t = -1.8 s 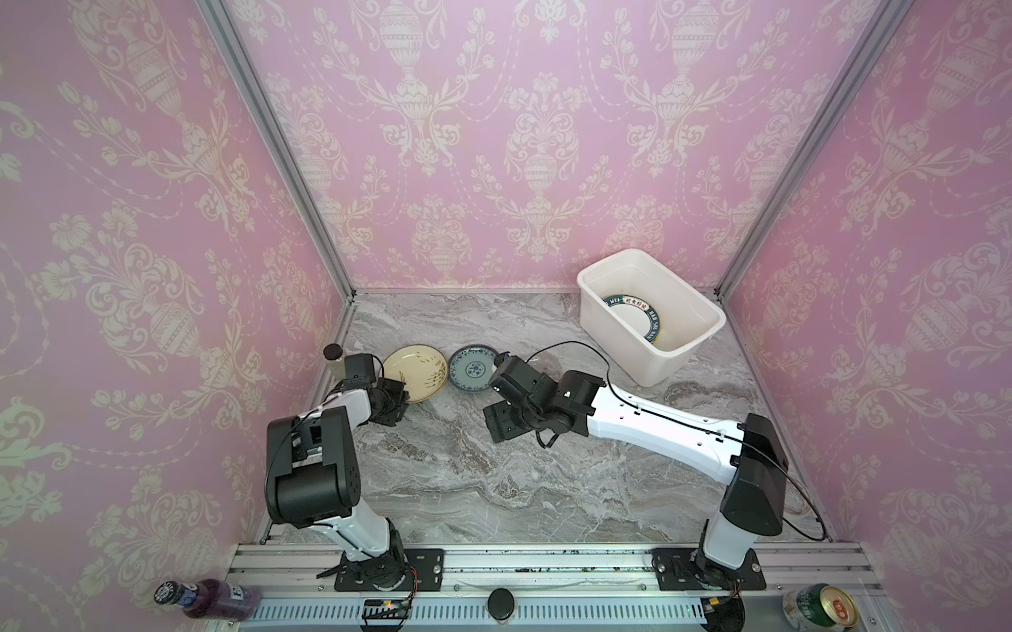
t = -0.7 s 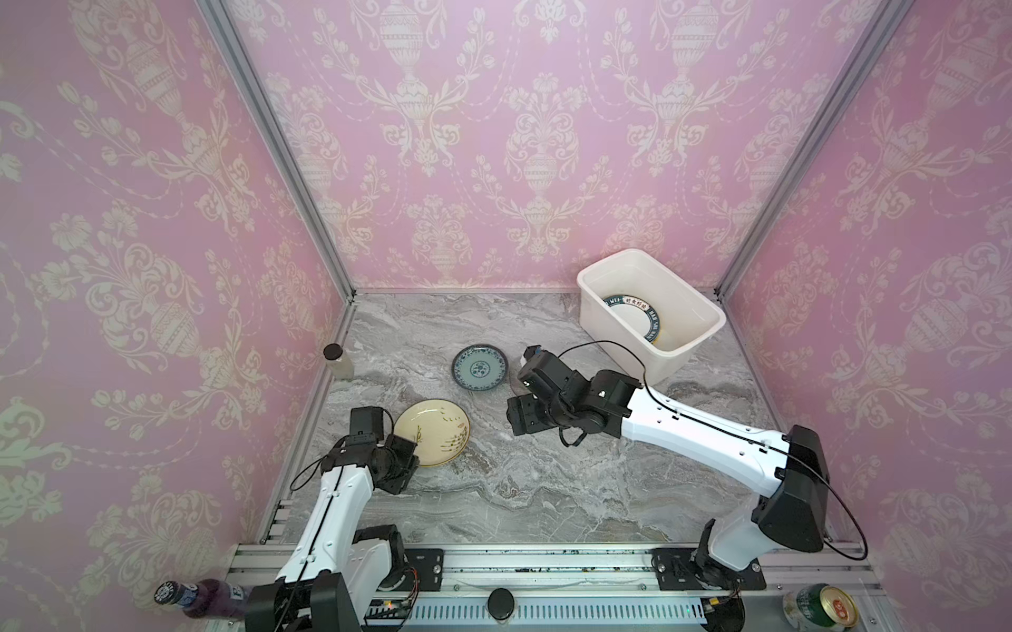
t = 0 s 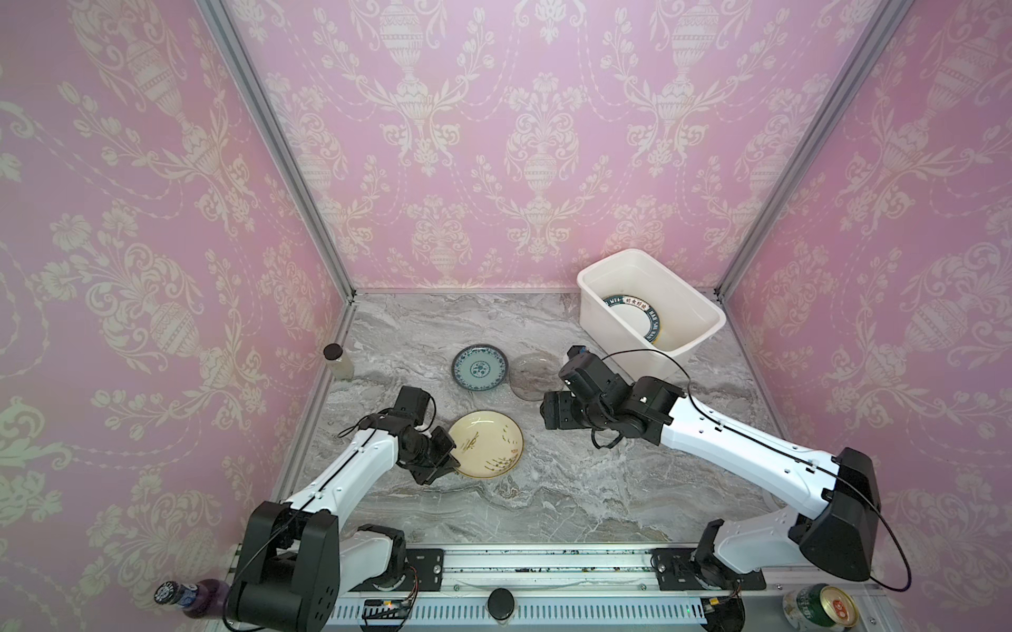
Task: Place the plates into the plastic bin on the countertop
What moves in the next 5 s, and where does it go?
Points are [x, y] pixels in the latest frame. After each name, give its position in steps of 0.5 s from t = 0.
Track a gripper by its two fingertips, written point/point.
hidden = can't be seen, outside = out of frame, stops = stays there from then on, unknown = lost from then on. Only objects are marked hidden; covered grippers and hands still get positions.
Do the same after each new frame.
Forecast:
cream plate: [484, 444] [510, 450] [530, 456] [530, 460] [530, 457] [528, 453] [534, 440] [554, 400] [590, 308] [627, 285] [633, 289]
robot's left gripper: [457, 467]/[459, 465] [487, 463]/[489, 462] [495, 464]/[497, 463] [495, 466]/[497, 465] [494, 464]/[497, 463] [494, 460]/[497, 459] [496, 448]/[505, 445] [466, 398]/[498, 390] [463, 373]/[497, 368] [495, 348]/[528, 348] [518, 319]/[553, 319]
robot's right gripper: [542, 409]/[577, 408] [569, 423]/[602, 430] [560, 447]/[586, 458] [552, 460]/[569, 473] [541, 457]/[547, 466] [543, 458]/[546, 462] [551, 442]/[555, 445] [571, 413]/[575, 416] [604, 310]/[607, 315] [641, 296]/[642, 301] [642, 300]/[643, 305]

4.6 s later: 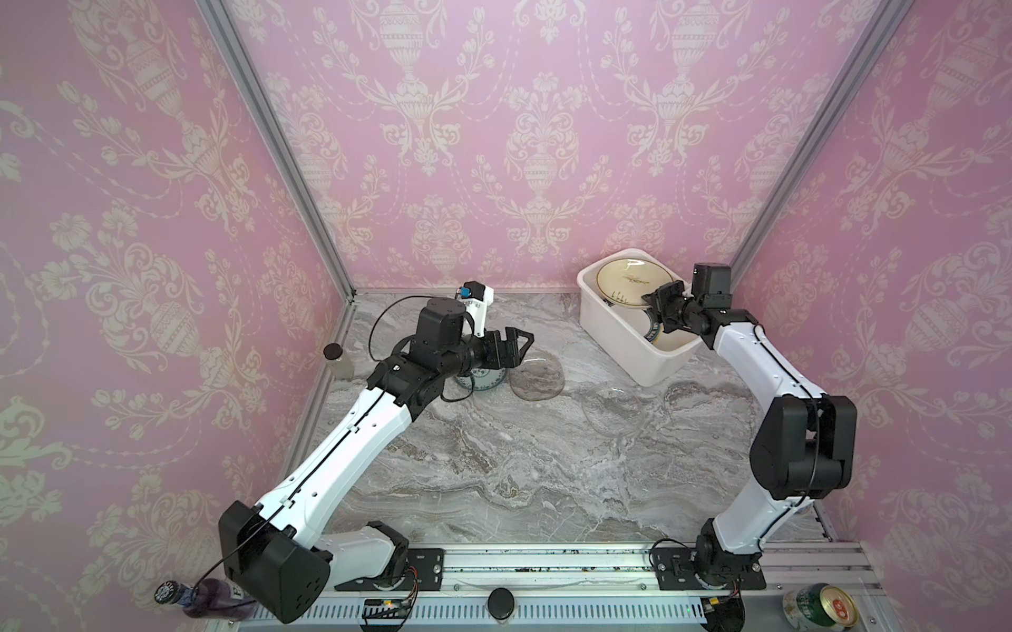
cream plate: [634, 284] [633, 290] [631, 305] [629, 308] stops
robot's left gripper: [499, 338]/[533, 339] [524, 316]/[559, 316] [535, 309]/[572, 308] [540, 313]/[575, 312] [544, 317]/[578, 315] [544, 319]/[578, 318] [540, 326]/[573, 324] [533, 326]/[565, 323] [509, 327]/[540, 323] [462, 342]/[496, 329] [430, 376]/[459, 353]
robot's right gripper: [643, 296]/[644, 301] [642, 301]/[643, 306] [638, 314]/[639, 318] [635, 313]/[636, 318] [635, 311]/[637, 320] [633, 306]/[641, 326] [631, 304]/[647, 329] [632, 306]/[654, 332] [633, 292]/[658, 317] [611, 275]/[641, 290] [533, 413]/[560, 396]

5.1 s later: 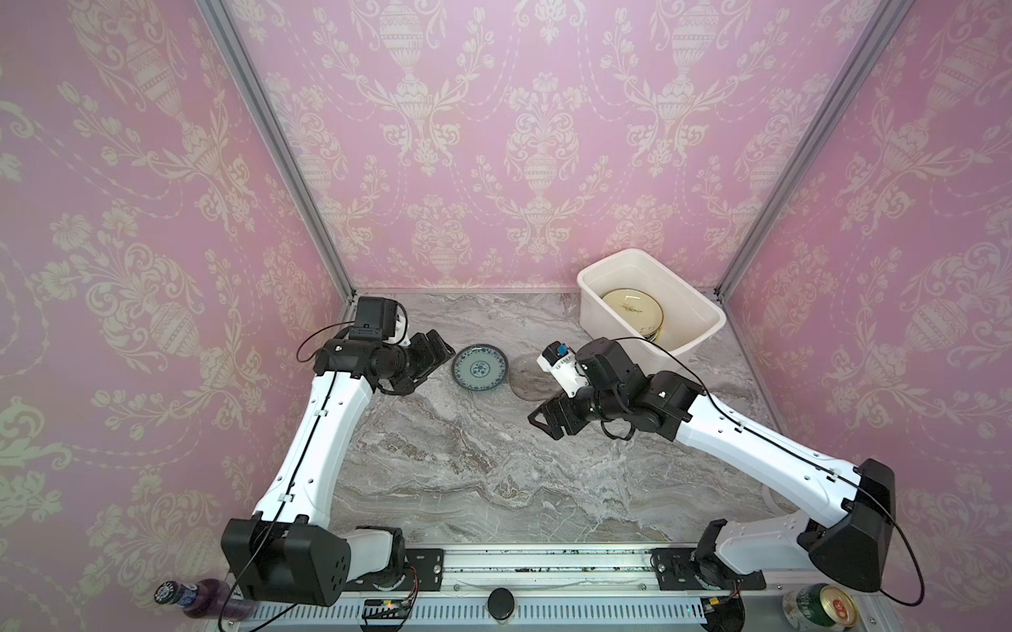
blue patterned plate: [479, 367] [479, 367] [479, 367] [479, 367] [479, 367] [480, 367] [480, 368] [473, 377] [490, 376] [521, 384] [525, 376]
robot's left gripper: [427, 376]/[454, 353] [432, 382]/[457, 367] [439, 387]/[458, 375] [447, 377]/[458, 366] [450, 372]/[457, 367] [453, 372]/[458, 368] [458, 371]/[459, 370] [450, 382]/[452, 381] [449, 374]/[451, 373] [493, 391]/[494, 390] [495, 384]/[496, 383]
robot's right gripper: [530, 418]/[556, 399] [516, 432]/[533, 406] [502, 430]/[516, 406] [498, 424]/[513, 402] [500, 421]/[516, 400] [502, 417]/[519, 396] [504, 413]/[522, 393] [510, 391]/[533, 376] [531, 344]/[552, 347] [538, 355]/[556, 360] [541, 362]/[550, 367]

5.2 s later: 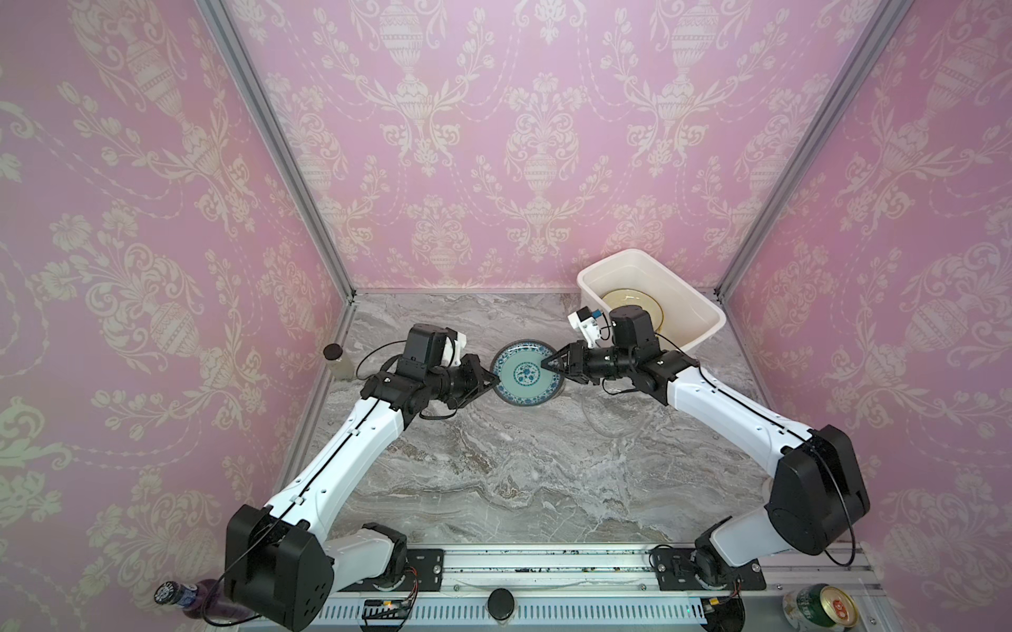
blue patterned plate: [527, 373] [530, 367] [585, 309] [634, 287] [652, 295] [640, 303] [631, 308] stops
robot's left gripper: [498, 381]/[499, 380] [501, 376]/[506, 371] [492, 343]/[514, 330] [518, 320]/[552, 317] [578, 337]/[617, 348] [593, 326]/[633, 338] [592, 315]/[634, 327] [585, 320]/[628, 332] [582, 318]/[625, 329] [574, 314]/[616, 325] [571, 316]/[613, 326]
robot's right gripper: [541, 364]/[546, 367] [544, 361]/[545, 362] [588, 305]/[589, 306] [662, 286]/[663, 288] [665, 303]/[666, 306] [652, 306]/[653, 308] [645, 309]/[646, 312] [640, 304]/[646, 318] [638, 302]/[650, 317] [640, 305]/[656, 319] [639, 285]/[660, 299]

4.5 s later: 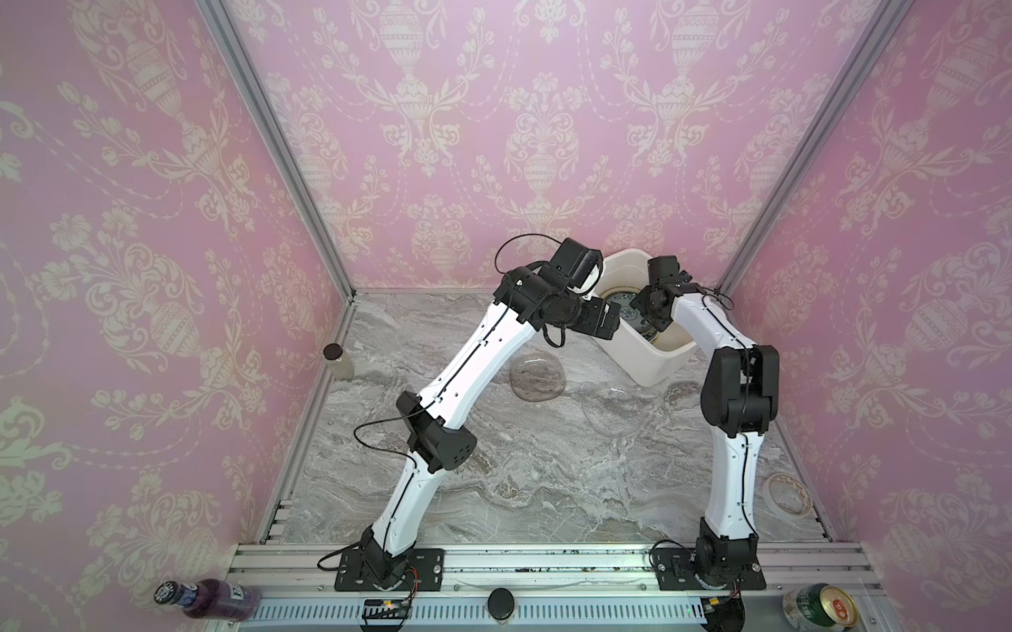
clear glass plate: [606, 416] [606, 416] [606, 416] [606, 416] [606, 416] [606, 416] [606, 416] [605, 416] [601, 418] [591, 420] [580, 416]
robot's left gripper: [574, 314]/[616, 325] [571, 316]/[613, 326] [543, 329]/[587, 342] [482, 395]/[527, 403] [506, 410]/[547, 422] [542, 421]/[575, 454] [553, 424]/[581, 463] [539, 391]/[577, 422] [526, 381]/[567, 398] [520, 392]/[555, 395] [524, 407]/[550, 405]
robot's right gripper: [640, 305]/[656, 319] [639, 285]/[660, 299] [652, 290]/[676, 300] [636, 407]/[657, 417] [634, 434]/[649, 450] [634, 428]/[643, 443] [630, 432]/[636, 442] [629, 429]/[632, 433] [629, 433]/[629, 433] [624, 432]/[624, 432] [603, 418]/[603, 419]

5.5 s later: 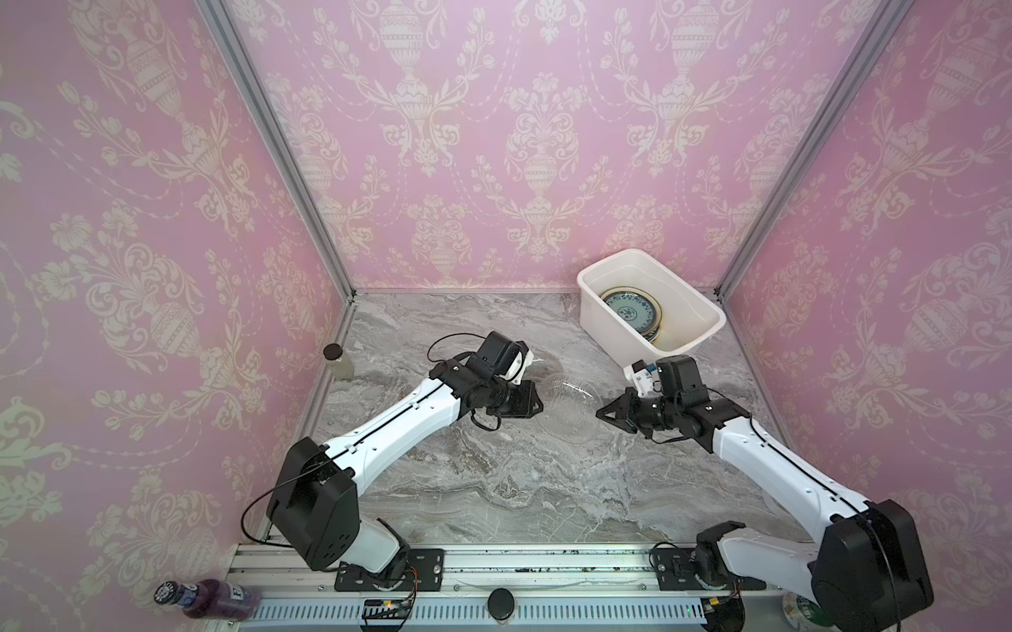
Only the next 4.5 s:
clear glass plate: [568, 409] [567, 404] [567, 397] [573, 386] [598, 332] [627, 294] [632, 293] [630, 301] [627, 307] [626, 309]
robot's left gripper: [533, 409]/[543, 408] [536, 406]/[537, 406] [542, 397]/[543, 397] [538, 394]/[551, 390] [528, 356]/[559, 357] [550, 334]/[586, 341] [559, 337]/[595, 347] [572, 330]/[609, 344] stops
robot's right gripper: [597, 414]/[597, 415] [592, 408]/[597, 412] [591, 396]/[594, 398] [596, 388]/[597, 388] [620, 335]/[621, 336] [649, 300]/[649, 301] [653, 300]/[653, 301] [650, 309]/[650, 311] [642, 308]/[643, 310] [640, 304]/[644, 315]

